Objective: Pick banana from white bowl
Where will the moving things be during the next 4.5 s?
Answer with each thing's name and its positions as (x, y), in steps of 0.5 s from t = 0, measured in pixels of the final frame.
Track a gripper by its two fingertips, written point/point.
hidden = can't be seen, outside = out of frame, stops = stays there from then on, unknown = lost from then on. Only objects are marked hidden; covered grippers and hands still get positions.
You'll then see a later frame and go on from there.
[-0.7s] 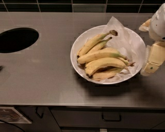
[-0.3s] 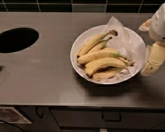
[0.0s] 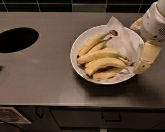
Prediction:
robot gripper: (131, 28)/(136, 73) (114, 32)/(121, 72) (101, 43)/(107, 69) (96, 50)/(101, 68) (94, 54)/(99, 70) (94, 56)/(99, 72) (94, 59)/(100, 74) (95, 58)/(99, 72) (95, 57)/(99, 69) (96, 57)/(99, 68)

